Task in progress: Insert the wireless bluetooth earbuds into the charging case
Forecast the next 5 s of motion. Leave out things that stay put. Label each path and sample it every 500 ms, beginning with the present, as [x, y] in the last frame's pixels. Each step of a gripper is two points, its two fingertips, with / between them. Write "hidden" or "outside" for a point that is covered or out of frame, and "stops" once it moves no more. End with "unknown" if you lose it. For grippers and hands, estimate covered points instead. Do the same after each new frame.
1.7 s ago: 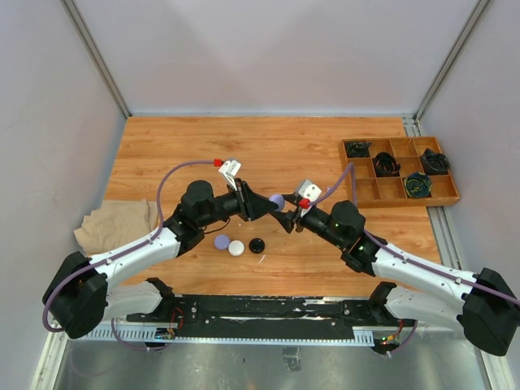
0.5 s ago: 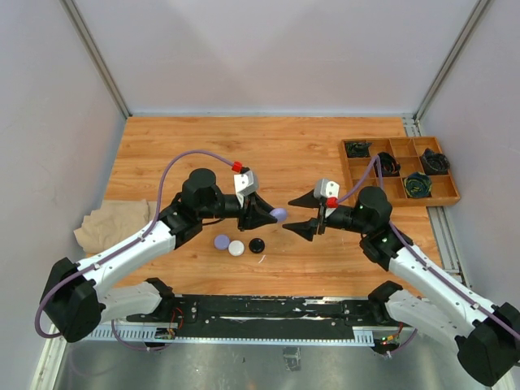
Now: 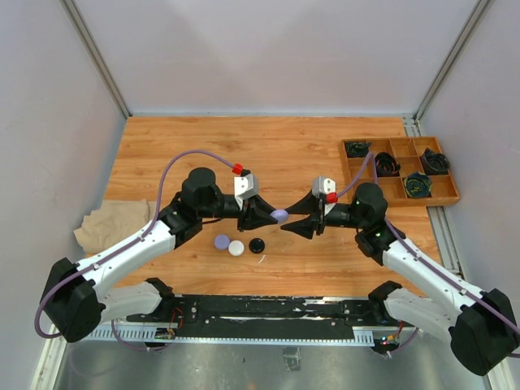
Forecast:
purple charging case: [279, 216] [280, 217] [280, 217] [281, 216] [282, 214] [283, 211] [284, 210] [291, 207] [302, 205] [305, 202] [305, 202]
robot's left gripper: [277, 215]/[278, 222] [278, 216]/[279, 222] [279, 215]/[279, 222] [276, 203]/[278, 221] [275, 199]/[280, 219] [271, 193]/[279, 211] [269, 187]/[278, 205] [255, 178]/[270, 188] [244, 181]/[260, 183] [244, 177]/[257, 178] [245, 185]/[256, 187]
robot's right gripper: [281, 226]/[282, 212] [279, 225]/[279, 215] [279, 225]/[278, 218] [280, 223]/[280, 216] [280, 221]/[280, 215] [280, 218]/[281, 212] [281, 219]/[281, 213] [289, 217]/[292, 211] [301, 212]/[305, 207] stops

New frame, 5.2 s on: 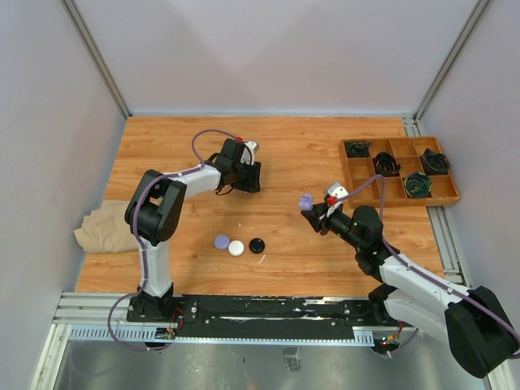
purple charging case: [305, 202] [305, 202] [305, 203] [305, 203] [305, 204] [305, 204] [305, 205] [302, 207] [296, 205] [290, 199] [285, 192]
purple earbud: hidden hidden hidden hidden [241, 194] [241, 194] [241, 195] [240, 198] [251, 191] [262, 182] [272, 184]
robot's left gripper: [249, 187]/[260, 190] [251, 193]/[261, 197] [244, 196]/[255, 199] [240, 186]/[249, 189] [240, 188]/[249, 191] [241, 191]/[247, 194] [242, 193]/[247, 195] [242, 198]/[246, 199] [250, 185]/[253, 187] [260, 181]/[263, 183] [270, 182]/[272, 186]
robot's right gripper: [302, 210]/[307, 206] [302, 210]/[307, 206] [302, 211]/[307, 206] [302, 211]/[306, 207] [302, 212]/[306, 208] [302, 212]/[306, 208] [302, 212]/[306, 208] [299, 215]/[303, 211] [292, 216]/[296, 211] [287, 207]/[290, 201] [282, 200]/[285, 194]

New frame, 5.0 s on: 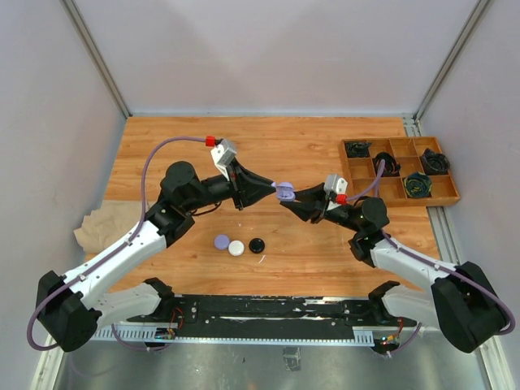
purple earbud: [274, 185] [279, 186] [284, 187] [286, 188] [286, 187] [284, 186] [282, 185] stops
robot's left gripper: [274, 185]/[275, 188] [282, 188]/[283, 191] [286, 187]/[287, 190] [286, 187]/[288, 190] [287, 186]/[288, 189] [284, 185]/[286, 188] [282, 185]/[284, 187] [280, 183]/[283, 186] [279, 184]/[283, 187] [278, 186]/[280, 188] [276, 185]/[278, 188]

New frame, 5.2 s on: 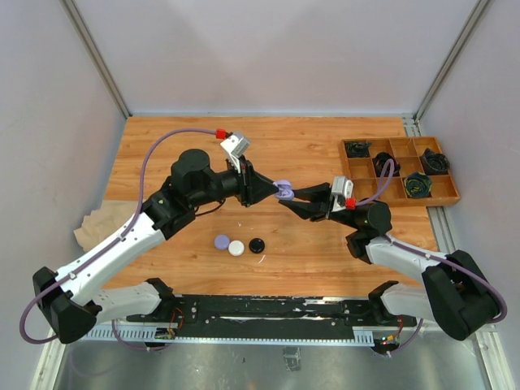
robot's left gripper: [276, 185]/[278, 188] [275, 188]/[278, 191] [277, 191]/[279, 194] [278, 192]/[281, 194] [277, 189]/[284, 197] [277, 189]/[285, 197] [281, 184]/[288, 192] [274, 182]/[282, 190] [275, 191]/[282, 197] [278, 193]/[284, 199] [281, 190]/[286, 197]

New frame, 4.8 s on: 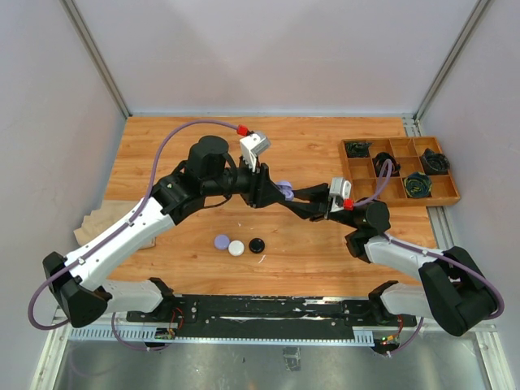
robot's left gripper: [280, 191]/[286, 197] [280, 190]/[286, 196] [280, 190]/[284, 194] [281, 191]/[284, 197] [282, 191]/[284, 201] [287, 192]/[289, 205] [275, 189]/[281, 206] [259, 191]/[268, 206] [262, 190]/[269, 202] [270, 192]/[274, 202] [276, 194]/[279, 202]

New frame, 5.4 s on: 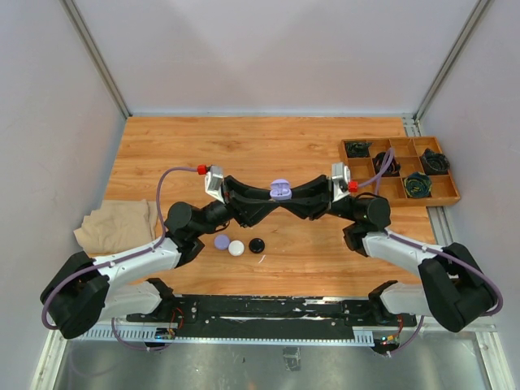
purple charging case: [280, 190] [278, 192] [276, 195] [274, 198] [275, 201] [277, 204] [279, 209] [279, 213] [278, 216] stops
robot's left gripper: [276, 194]/[279, 203] [274, 193]/[277, 203] [274, 196]/[275, 201] [270, 196]/[272, 201] [269, 199]/[271, 203] [273, 202]/[275, 207] [276, 208]/[278, 213] [277, 212]/[278, 218] [277, 213]/[278, 219] [274, 212]/[277, 226] [276, 210]/[278, 223]
robot's right gripper: [276, 202]/[276, 195] [274, 205]/[274, 198] [272, 206]/[272, 199] [274, 213]/[273, 195] [277, 212]/[277, 195] [279, 209]/[280, 194] [281, 212]/[282, 204] [280, 213]/[280, 204] [278, 216]/[278, 211] stops

